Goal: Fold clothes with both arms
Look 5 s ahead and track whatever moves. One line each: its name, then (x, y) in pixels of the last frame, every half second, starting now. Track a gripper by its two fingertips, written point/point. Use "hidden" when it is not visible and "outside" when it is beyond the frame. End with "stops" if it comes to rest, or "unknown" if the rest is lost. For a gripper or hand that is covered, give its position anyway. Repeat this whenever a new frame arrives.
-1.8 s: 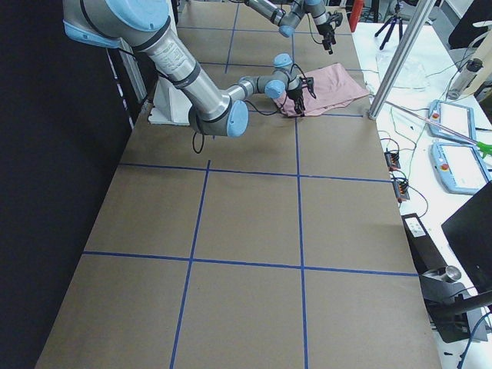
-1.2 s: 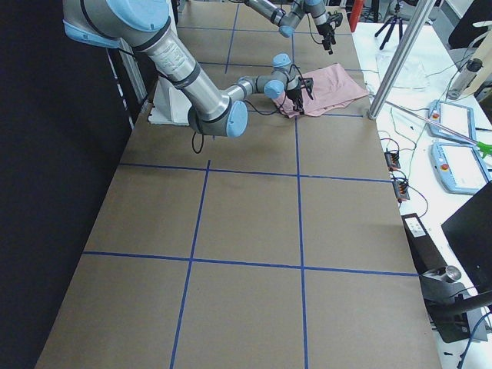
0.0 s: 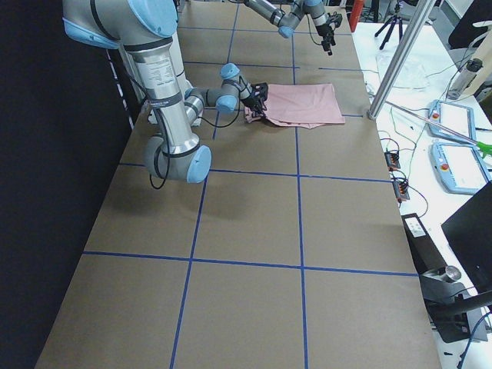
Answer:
pink cloth: (294, 105) (287, 108) stops
robot's left gripper: (334, 48)/(331, 57) (333, 49)/(330, 58) (330, 50)/(327, 58) (296, 59)/(294, 64) (263, 72)/(262, 77) (250, 81)/(250, 86) (246, 85)/(245, 89) (244, 86)/(243, 90) (242, 88)/(241, 91) stops
robot's right gripper: (264, 117)/(264, 118) (251, 122)/(251, 123) (246, 113)/(246, 125) (245, 107)/(246, 122) (248, 106)/(248, 121) stops

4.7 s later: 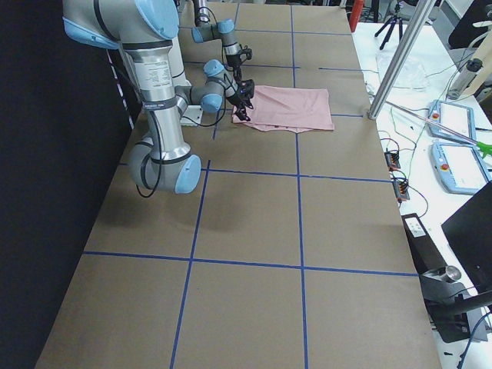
pink cloth: (284, 108) (284, 108) (284, 108) (284, 108) (284, 108) (284, 108) (284, 108) (284, 107) (281, 107) (271, 106) (261, 106)
robot's left gripper: (241, 89)/(241, 90) (241, 90)/(241, 90) (241, 90)/(241, 90) (241, 90)/(241, 90) (241, 90)/(241, 90) (241, 90)/(241, 90) (241, 90)/(241, 90) (241, 90)/(241, 90) (237, 78)/(237, 78) (224, 51)/(224, 51) (232, 58)/(232, 59)
robot's right gripper: (251, 107)/(249, 121) (249, 107)/(245, 119) (247, 111)/(242, 120) (244, 113)/(239, 122) (243, 116)/(239, 123) (243, 117)/(240, 122) (243, 118)/(241, 120) (243, 118)/(242, 119) (240, 108)/(239, 109) (223, 89)/(223, 90) (230, 92)/(230, 93)

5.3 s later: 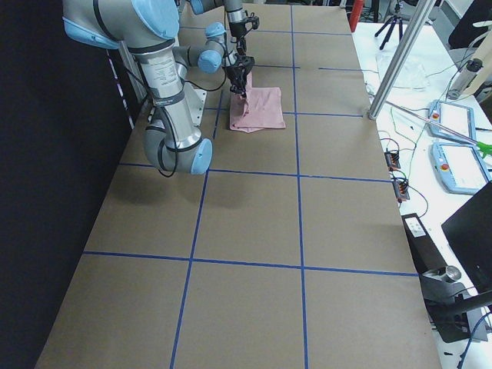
robot's left gripper: (246, 64)/(246, 64) (270, 73)/(270, 73) (300, 65)/(298, 71) (303, 56)/(300, 64) (308, 26)/(302, 36) outside outside outside outside/(280, 0) outside/(276, 4) outside/(275, 4)
robot's right gripper: (247, 97)/(246, 98) (270, 104)/(270, 105) (303, 107)/(302, 116) (308, 104)/(308, 117) (312, 115)/(315, 129) (311, 167)/(322, 186) (270, 227)/(275, 251) (257, 237)/(259, 263) (257, 237)/(258, 263) (254, 238)/(255, 265) (253, 240)/(254, 266)

